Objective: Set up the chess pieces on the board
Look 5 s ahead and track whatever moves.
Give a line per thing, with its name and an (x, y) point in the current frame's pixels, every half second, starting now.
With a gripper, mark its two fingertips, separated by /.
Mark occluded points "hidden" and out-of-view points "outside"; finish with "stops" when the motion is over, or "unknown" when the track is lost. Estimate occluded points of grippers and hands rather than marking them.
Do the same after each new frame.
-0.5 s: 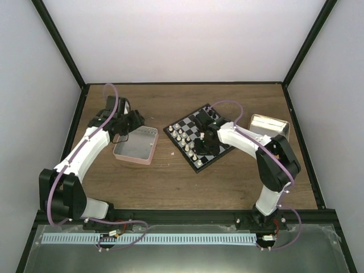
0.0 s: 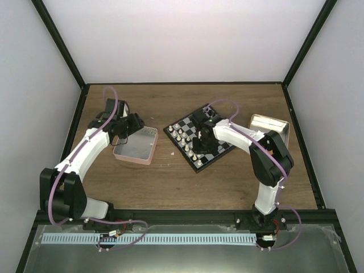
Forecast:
robot's left gripper: (133, 129)/(143, 123) (135, 136)/(143, 130) (144, 144)/(149, 139) (149, 146)/(151, 141) (152, 146)/(153, 141) (152, 145)/(153, 143) (144, 145)/(144, 145) (148, 130)/(148, 129) (189, 138)/(190, 138) (211, 148)/(212, 148) (206, 149)/(211, 151)
robot's right gripper: (198, 153)/(203, 153) (196, 143)/(202, 143) (194, 138)/(199, 138) (194, 138)/(199, 138) (194, 137)/(199, 137) (194, 135)/(199, 135) (195, 133)/(200, 133) (202, 131)/(207, 131) (222, 139)/(226, 140) (234, 142)/(239, 144) (235, 148)/(240, 150)

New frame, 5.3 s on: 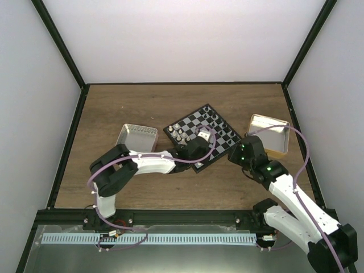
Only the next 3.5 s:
robot's left gripper: (204, 147)/(211, 149) (166, 129)/(175, 129) (145, 138)/(155, 136) (144, 140)/(154, 138) (144, 140)/(154, 138) (143, 140)/(153, 137) (142, 140)/(152, 138) (131, 134)/(151, 130)
robot's right gripper: (229, 149)/(236, 152) (211, 150)/(220, 151) (205, 150)/(211, 150) (207, 152)/(208, 152) (204, 158)/(205, 158) (203, 158)/(204, 158) (201, 157)/(206, 156) (205, 138)/(220, 139)

